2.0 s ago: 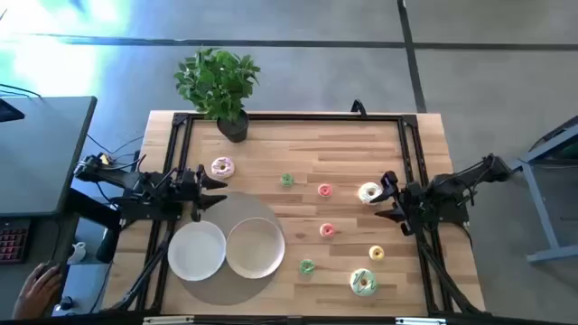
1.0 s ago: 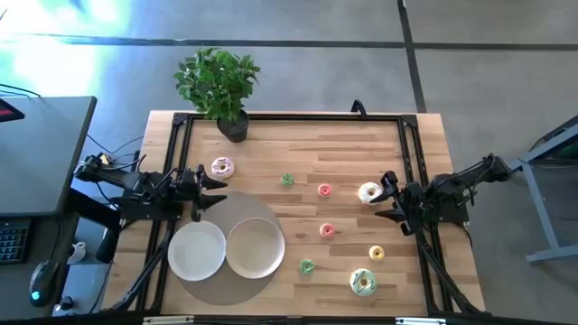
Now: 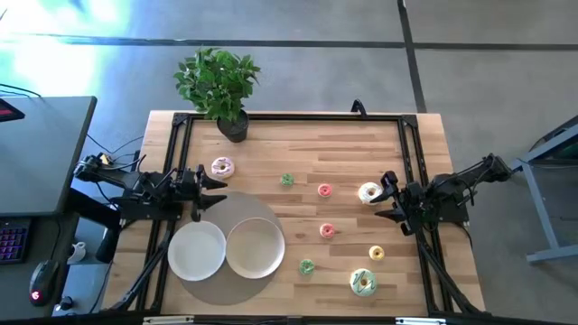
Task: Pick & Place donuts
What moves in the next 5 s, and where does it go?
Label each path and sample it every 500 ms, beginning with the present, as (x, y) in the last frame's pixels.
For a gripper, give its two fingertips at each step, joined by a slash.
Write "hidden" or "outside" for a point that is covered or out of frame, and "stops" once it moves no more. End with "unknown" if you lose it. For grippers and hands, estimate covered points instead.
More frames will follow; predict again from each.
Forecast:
robot's left gripper: (228, 186)/(227, 197) (228, 186)/(227, 197) (228, 186)/(227, 197) (228, 186)/(227, 197) (227, 181)/(227, 191) (220, 166)/(222, 177) (218, 163)/(223, 173) (226, 170)/(231, 179) stops
robot's right gripper: (374, 214)/(370, 203) (374, 214)/(370, 203) (374, 214)/(370, 203) (374, 214)/(370, 203) (371, 200)/(369, 189) (368, 185)/(369, 174) (356, 191)/(360, 182) (369, 204)/(375, 197) (367, 201)/(371, 197) (351, 190)/(351, 190) (297, 197)/(297, 197)

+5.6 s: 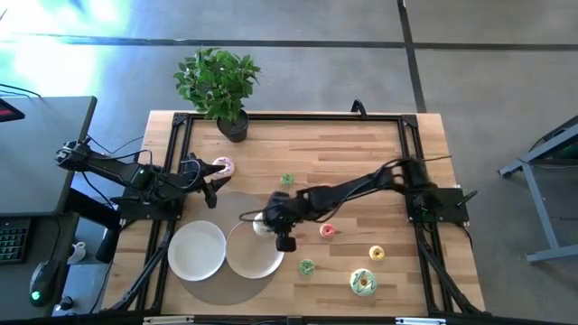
large pink donut with purple drizzle: (222, 168) (222, 168) (222, 168) hidden hidden hidden hidden (254, 219) (251, 225) (249, 230) (245, 233)
robot's left gripper: (226, 167)/(231, 177) (226, 168)/(231, 177) (221, 171)/(227, 180) (218, 172)/(227, 179) (220, 167)/(229, 173) (226, 173)/(226, 173) (252, 189)/(252, 189) (250, 225)/(250, 225) (246, 238)/(246, 240) (247, 241)/(247, 248) (252, 219)/(255, 227)
robot's right gripper: (269, 231)/(269, 231) (266, 236)/(266, 234) (265, 237)/(264, 230) (293, 192)/(293, 184) (307, 165)/(308, 157) (310, 169)/(312, 162) (312, 179)/(313, 172) (311, 182)/(313, 174) (310, 181)/(311, 173) (309, 184)/(311, 176) (341, 249)/(341, 241)

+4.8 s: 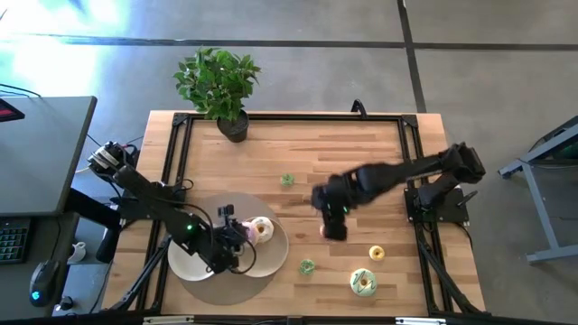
large mint donut with green drizzle: (363, 282) (363, 282) (363, 282) (356, 282) (319, 260) (286, 242) (274, 239) (271, 244) stops
robot's left gripper: (250, 227)/(251, 236) (255, 213)/(257, 220) (258, 214)/(261, 221) (259, 214)/(261, 221) (262, 212)/(264, 220) (263, 211)/(265, 220) (250, 200)/(254, 208) (245, 198)/(249, 206) (246, 198)/(249, 206) (257, 200)/(261, 207) (288, 184)/(291, 191)
robot's right gripper: (325, 222)/(326, 214) (356, 275)/(358, 267) (365, 279)/(365, 272) (362, 279)/(362, 277) (316, 254)/(316, 254) (282, 229)/(282, 229) (274, 239)/(274, 239) (274, 240)/(274, 236) (281, 242)/(281, 233) (324, 218)/(325, 209) (344, 211)/(346, 202)

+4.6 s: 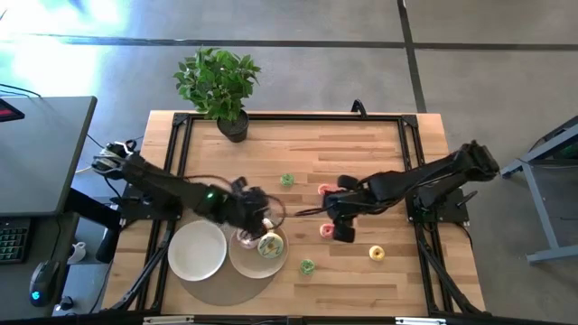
robot's left gripper: (266, 200)/(269, 207) (289, 181)/(292, 188) (288, 182)/(290, 187) (277, 186)/(278, 187) (240, 215)/(240, 215) (207, 239)/(207, 239) (199, 235)/(203, 238) (200, 235)/(206, 243) (210, 239)/(215, 247) stops
robot's right gripper: (331, 218)/(332, 209) (348, 208)/(350, 199) (349, 204)/(351, 196) (343, 205)/(346, 196) (329, 214)/(331, 206) (315, 229)/(315, 220) (316, 236)/(315, 227) (313, 253)/(312, 245) (289, 245)/(287, 235) (253, 224)/(252, 215) (222, 232)/(221, 224)

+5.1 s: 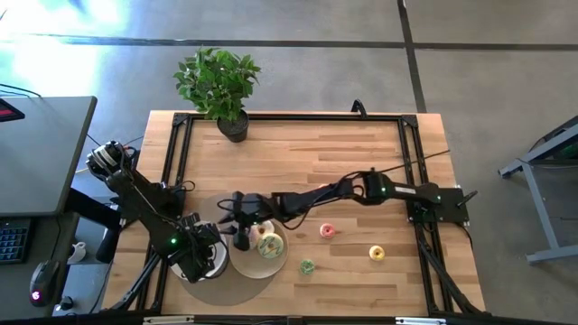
small green donut: (307, 266) (307, 266) (307, 266) (307, 266) (307, 266) hidden hidden hidden (229, 245) (217, 249) (217, 245)
robot's left gripper: (210, 237)/(213, 247) (215, 236)/(217, 246) (214, 239)/(216, 249) (215, 237)/(218, 247) (223, 228)/(227, 238) (225, 226)/(228, 236) (216, 215)/(221, 224) (213, 203)/(219, 213) stops
robot's right gripper: (218, 232)/(218, 223) (213, 233)/(213, 225) (216, 239)/(216, 230) (225, 236)/(222, 228) (301, 229)/(299, 219) (310, 265)/(308, 256) (307, 263)/(307, 260) (265, 252)/(265, 251) (230, 245)/(230, 245) (217, 253)/(217, 252) (218, 254)/(218, 248)

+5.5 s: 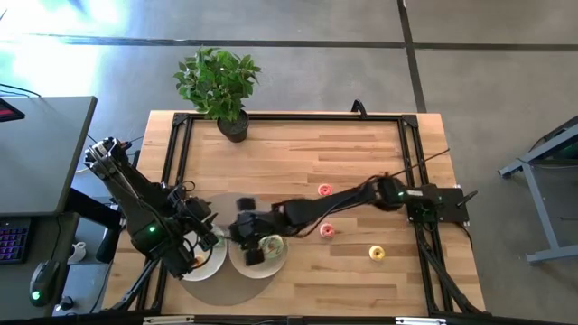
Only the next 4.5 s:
small red donut: (325, 190) (325, 190) (325, 190) (325, 190) (325, 190) (319, 188) (312, 185) (271, 199) (220, 217) hidden
robot's left gripper: (211, 203)/(218, 212) (224, 200)/(231, 208) (273, 194)/(277, 204) (310, 180)/(312, 189) (328, 187)/(328, 196) (325, 189)/(326, 193) (317, 189)/(317, 190) (279, 193)/(279, 193) (225, 220)/(225, 220) (203, 237)/(203, 237)
robot's right gripper: (232, 240)/(231, 230) (316, 208)/(316, 199) (340, 232)/(341, 224) (347, 238)/(348, 231) (349, 240)/(349, 232) (342, 226)/(344, 218) (338, 221)/(340, 213) (326, 223)/(327, 215) (319, 231)/(321, 223) (321, 225)/(324, 217)

